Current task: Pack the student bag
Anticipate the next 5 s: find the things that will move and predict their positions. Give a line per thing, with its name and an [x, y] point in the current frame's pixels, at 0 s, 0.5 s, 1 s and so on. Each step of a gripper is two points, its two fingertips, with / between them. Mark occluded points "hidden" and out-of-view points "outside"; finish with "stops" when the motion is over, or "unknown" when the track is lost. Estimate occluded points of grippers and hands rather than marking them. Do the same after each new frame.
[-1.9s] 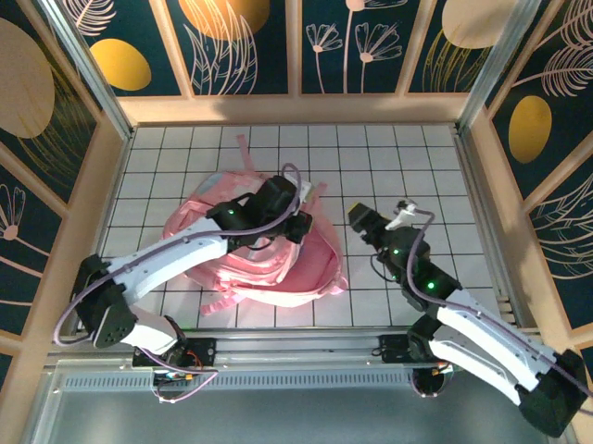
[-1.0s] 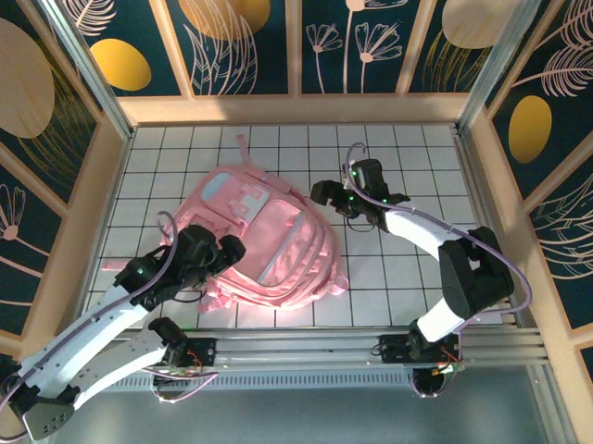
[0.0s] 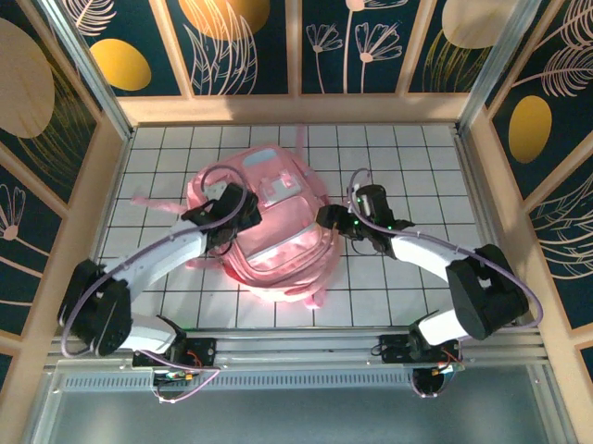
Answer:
pink backpack: [265, 221] [261, 220] [257, 219] [256, 218] stops
robot's left gripper: [219, 223]/[250, 211] [220, 182]/[252, 171] [210, 212]/[242, 202] [210, 250]/[234, 230] [211, 240]/[218, 232] [216, 229]/[217, 229] [217, 242]/[220, 238] [218, 243]/[220, 240] [214, 210]/[214, 209] [216, 200]/[216, 200] [216, 193]/[216, 193]
robot's right gripper: [317, 217]/[333, 223] [279, 245]/[292, 244] [305, 245]/[318, 240] [316, 232]/[330, 230] [326, 236]/[340, 234] [318, 247]/[333, 242] [321, 242]/[336, 237] [324, 240]/[339, 236] [321, 254]/[335, 246] [310, 257]/[323, 250] [300, 251]/[308, 247]

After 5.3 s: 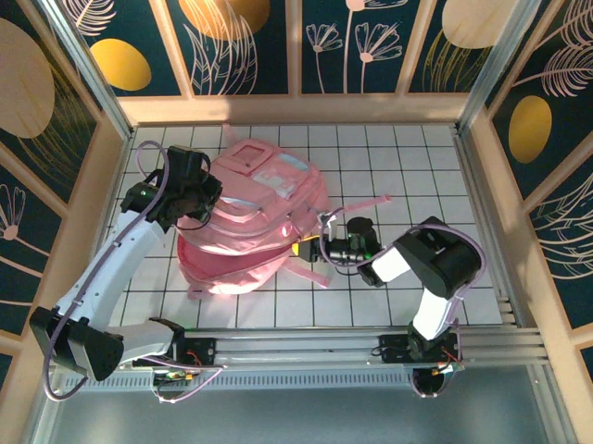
robot's left gripper: [217, 192]/[217, 192] [217, 191]/[217, 191] [217, 186]/[218, 186] [217, 186]/[218, 186] [218, 186]/[218, 186] [218, 186]/[218, 186] [219, 185]/[219, 184] [220, 188]/[220, 187] [221, 190]/[221, 190] [218, 189]/[218, 189] [235, 201]/[235, 201]
robot's right gripper: [294, 245]/[301, 242] [294, 245]/[296, 244] [297, 245]/[301, 242] [298, 247]/[302, 243] [300, 250]/[307, 243] [295, 247]/[302, 241] [293, 243]/[296, 240] [293, 247]/[293, 247] [277, 256]/[277, 256] [272, 260]/[272, 260] [298, 246]/[298, 246]

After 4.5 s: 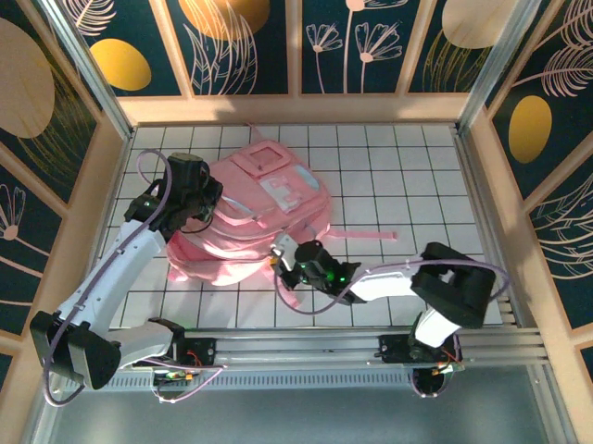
pink backpack: [253, 215] [261, 214] [269, 214] [274, 212] [279, 210] [284, 207] [281, 210] [286, 210] [295, 206] [297, 205] [290, 207]
robot's left gripper: [218, 189]/[218, 189] [236, 202]/[236, 201] [232, 204]/[232, 204] [217, 205]/[231, 189] [212, 265]/[220, 254] [222, 259]/[222, 258] [219, 257]/[219, 257] [225, 257]/[225, 257] [242, 249]/[242, 248] [231, 238]/[240, 228] [231, 249]/[244, 242]
robot's right gripper: [273, 260]/[273, 260] [297, 246]/[297, 246] [274, 271]/[274, 271] [303, 252]/[303, 252] [309, 253]/[309, 253] [300, 266]/[300, 266] [275, 278]/[275, 278] [275, 269]/[275, 269] [285, 269]/[285, 269] [280, 268]/[280, 268] [249, 283]/[254, 273]

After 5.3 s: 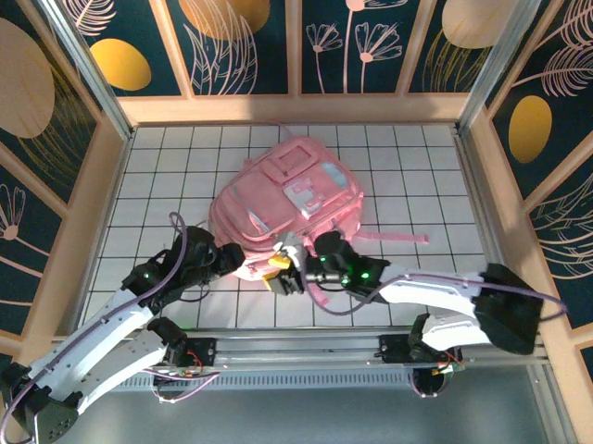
pink backpack: [285, 207] [285, 207] [285, 207] [286, 207] [289, 205] [295, 202] [296, 202] stops
robot's left gripper: [227, 260]/[241, 253] [242, 282]/[259, 278] [251, 277]/[263, 275] [255, 272]/[256, 272] [265, 268]/[265, 268] [278, 268]/[279, 268] [276, 265]/[284, 265] [275, 261]/[278, 261] [273, 261]/[280, 261] [271, 259]/[272, 259] [265, 263]/[265, 263]
robot's right gripper: [264, 277]/[271, 263] [286, 242]/[296, 236] [287, 244]/[297, 241] [305, 241]/[309, 242] [309, 246]/[317, 255] [300, 246]/[303, 252] [301, 245]/[301, 245] [301, 245]/[301, 245] [298, 245]/[298, 245] [298, 244]/[298, 244] [309, 239]/[309, 239]

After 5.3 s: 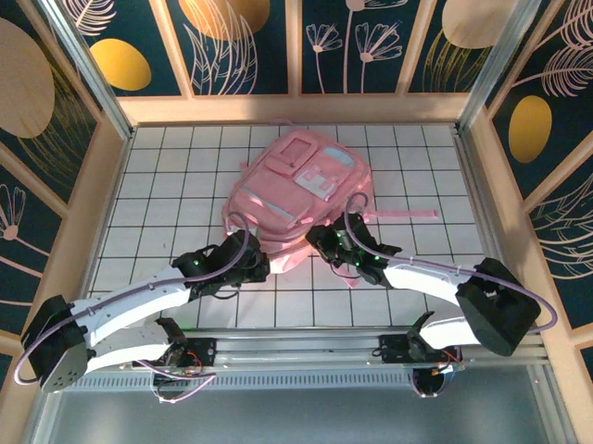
pink backpack: [297, 197] [308, 196] [317, 195] stops
robot's left gripper: [266, 265]/[266, 265] [289, 262]/[289, 262] [325, 260]/[325, 260] [326, 261]/[326, 261] [326, 262]/[327, 262] [325, 261]/[326, 261] [317, 260]/[317, 260] [316, 263]/[316, 263] [330, 263]/[331, 263] stops
robot's right gripper: [308, 235]/[313, 242] [320, 235]/[325, 243] [343, 253]/[347, 261] [335, 244]/[339, 252] [331, 240]/[335, 248] [335, 244]/[335, 244] [342, 240]/[342, 240] [345, 237]/[350, 245] [333, 243]/[340, 255] [336, 239]/[342, 249] [342, 244]/[342, 244]

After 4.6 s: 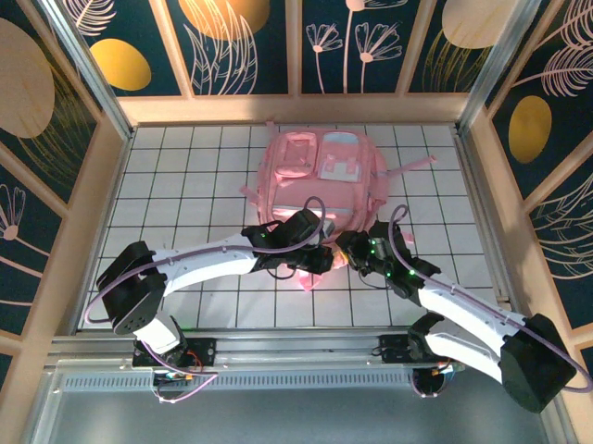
robot's left gripper: [330, 263]/[331, 263] [326, 265]/[327, 265] [318, 263]/[318, 263] [313, 264]/[313, 264] [304, 263]/[305, 263] [300, 263]/[300, 263] [299, 261]/[299, 261] [301, 265]/[301, 265] [306, 263]/[306, 263] [315, 262]/[315, 262] [327, 256]/[327, 256]
robot's right gripper: [337, 240]/[341, 247] [343, 244]/[343, 244] [344, 243]/[345, 243] [346, 243]/[346, 243] [346, 243]/[347, 244] [350, 242]/[351, 242] [359, 240]/[360, 241] [360, 231]/[366, 242] [329, 245]/[335, 259] [329, 244]/[332, 249] [354, 239]/[354, 239]

